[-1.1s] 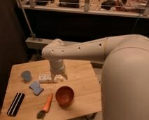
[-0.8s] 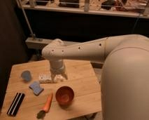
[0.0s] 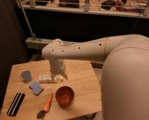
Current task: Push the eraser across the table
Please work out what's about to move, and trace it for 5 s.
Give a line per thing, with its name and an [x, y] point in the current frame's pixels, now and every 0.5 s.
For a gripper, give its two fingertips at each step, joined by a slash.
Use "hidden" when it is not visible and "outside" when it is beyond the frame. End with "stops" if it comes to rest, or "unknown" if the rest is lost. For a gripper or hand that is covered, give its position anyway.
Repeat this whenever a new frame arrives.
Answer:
robot's right gripper: [52, 79]/[66, 77] [52, 79]/[66, 77] [52, 78]/[66, 77] [46, 76]/[60, 73] [37, 77]/[48, 73] [28, 87]/[31, 84] [25, 92]/[28, 88] [24, 96]/[26, 93] [24, 98]/[26, 95] [26, 100]/[28, 96] [25, 101]/[27, 98]

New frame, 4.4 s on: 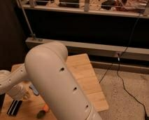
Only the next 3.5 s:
black eraser with white stripes: [16, 104] [16, 104] [16, 104] [14, 105] [9, 107] [4, 108] [0, 109] hidden
robot's right gripper: [26, 100]/[28, 96] [25, 101]/[27, 97] [24, 102]/[25, 98] [19, 103]/[21, 100] [14, 105]/[15, 101] [9, 106]/[10, 102] [1, 108]/[3, 104] outside

